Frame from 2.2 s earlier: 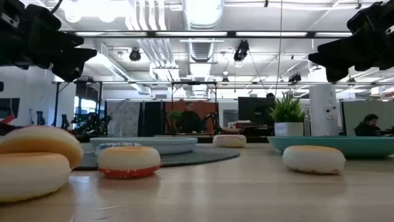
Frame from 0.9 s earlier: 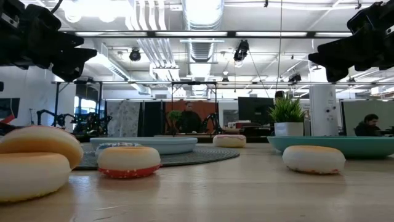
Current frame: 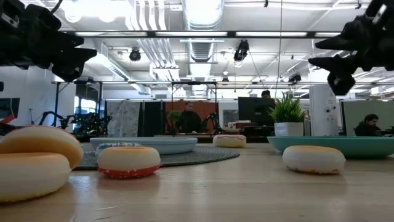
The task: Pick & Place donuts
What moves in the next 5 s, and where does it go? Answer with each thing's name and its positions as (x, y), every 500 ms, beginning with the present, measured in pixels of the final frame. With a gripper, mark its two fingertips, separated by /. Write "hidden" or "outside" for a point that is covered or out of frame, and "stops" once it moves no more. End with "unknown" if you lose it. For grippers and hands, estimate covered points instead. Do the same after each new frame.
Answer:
robot's right gripper: (314, 48)/(309, 61) (307, 38)/(305, 53) (301, 48)/(302, 62) (323, 63)/(330, 77) (392, 87)/(392, 101) outside outside outside outside outside outside

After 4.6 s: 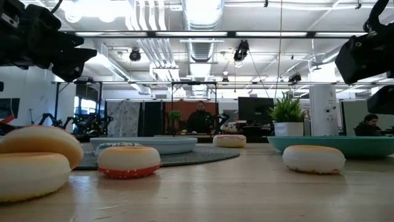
large dark-iced sprinkled donut: hidden hidden (366, 97) (353, 113) (340, 128) (329, 140) stops
large pink donut: (230, 141) (230, 141) (230, 141) (230, 141) (230, 141) (230, 141) (230, 141) (230, 141) (232, 140) (270, 126) (294, 124)
robot's right gripper: outside outside (373, 96)/(373, 96) (339, 121)/(339, 122) (332, 131)/(342, 133) (272, 99)/(281, 104) (234, 121)/(248, 126) (229, 140)/(242, 142) (236, 139)/(238, 139) (266, 106)/(266, 106) (295, 126)/(296, 126)

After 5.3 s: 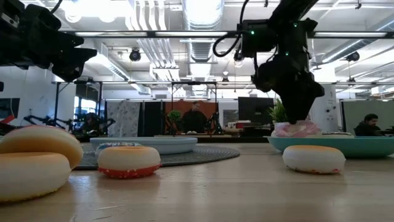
large lilac drizzled donut: hidden hidden hidden hidden hidden hidden hidden hidden hidden (7, 101) (145, 55)
robot's left gripper: (92, 59)/(83, 51) (92, 59)/(83, 51) (93, 25)/(86, 7) (76, 60)/(76, 45) (25, 66)/(16, 50) outside outside outside outside (6, 99)/(6, 99) (156, 49)/(156, 49)
robot's right gripper: (293, 124)/(298, 126) (232, 77)/(236, 86) (225, 77)/(232, 87) (230, 75)/(240, 87) (257, 80)/(265, 89) (269, 84)/(270, 90) (268, 84)/(268, 89) (267, 84)/(268, 89) (265, 83)/(266, 88) (256, 51)/(262, 69) (210, 24)/(217, 53)

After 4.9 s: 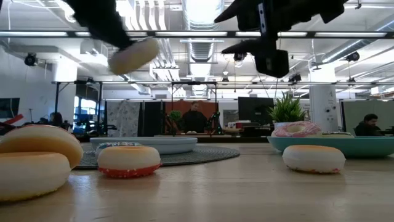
large lilac drizzled donut: (134, 55) (193, 53) (209, 57) (212, 66) (283, 80) (335, 104) (355, 126) (359, 131) stops
robot's left gripper: (137, 51)/(137, 51) (189, 50)/(189, 50) (203, 53)/(203, 53) (200, 58)/(203, 54) (171, 79)/(172, 77) (161, 85)/(162, 83) (155, 83)/(156, 81) (135, 83)/(130, 80) (136, 107)/(129, 97) (142, 134)/(126, 136) (138, 142)/(128, 143)
robot's right gripper: (214, 25)/(221, 52) (202, 25)/(214, 61) (207, 39)/(217, 66) (216, 55)/(217, 58) (288, 76)/(289, 77) (354, 93)/(354, 94) (365, 120)/(371, 127) (350, 107)/(355, 110) (324, 84)/(327, 89) (329, 90)/(331, 93) (328, 90)/(331, 93)

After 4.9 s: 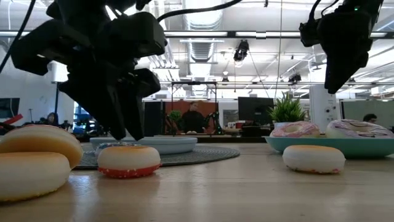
small blue sprinkled donut: (119, 154) (119, 149) (127, 129) (148, 121) (144, 132) (142, 142) stops
small white sprinkled donut: (314, 160) (314, 160) (314, 160) (314, 160) (314, 160) (314, 160) (314, 160) (302, 150) (237, 102) (204, 66) (193, 53)
robot's left gripper: (139, 139)/(127, 140) (134, 153)/(125, 155) (141, 111)/(141, 111) (146, 123)/(146, 123) (141, 122)/(140, 122) (129, 79)/(123, 76) (126, 80)/(120, 78) (121, 83)/(113, 81) (125, 80)/(118, 79) (156, 38)/(158, 38) (177, 41)/(184, 39)
robot's right gripper: (328, 90)/(331, 93) (327, 90)/(331, 93) (326, 90)/(330, 93) (313, 81)/(318, 87) (293, 61)/(292, 76) (359, 84)/(323, 93) (359, 138)/(317, 132) (346, 182)/(320, 170) (255, 116)/(255, 116) (200, 61)/(200, 62) (185, 44)/(185, 44)

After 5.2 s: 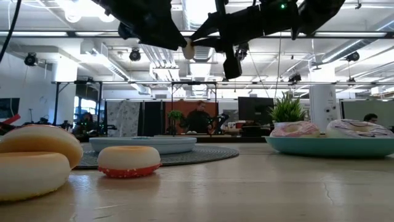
small white sprinkled donut: (188, 49) (188, 47) (188, 49) (160, 79) (119, 121) (120, 135) (117, 141) hidden hidden hidden hidden
robot's left gripper: (176, 45)/(184, 43) (179, 48)/(188, 46) (184, 49)/(184, 49) (163, 75)/(163, 75) (112, 120)/(112, 120) (113, 136)/(111, 137) (117, 119)/(108, 125) (92, 91)/(83, 91) (63, 79)/(57, 72) (25, 66)/(9, 58) (29, 60)/(14, 53)
robot's right gripper: (186, 44)/(186, 45) (185, 41)/(185, 41) (185, 42)/(186, 46) (188, 30)/(195, 52) (223, 28)/(233, 48) (221, 34)/(232, 54) (221, 34)/(232, 54) (227, 53)/(236, 80) (178, 45)/(163, 64) (67, 106)/(80, 108) (45, 108)/(59, 105)

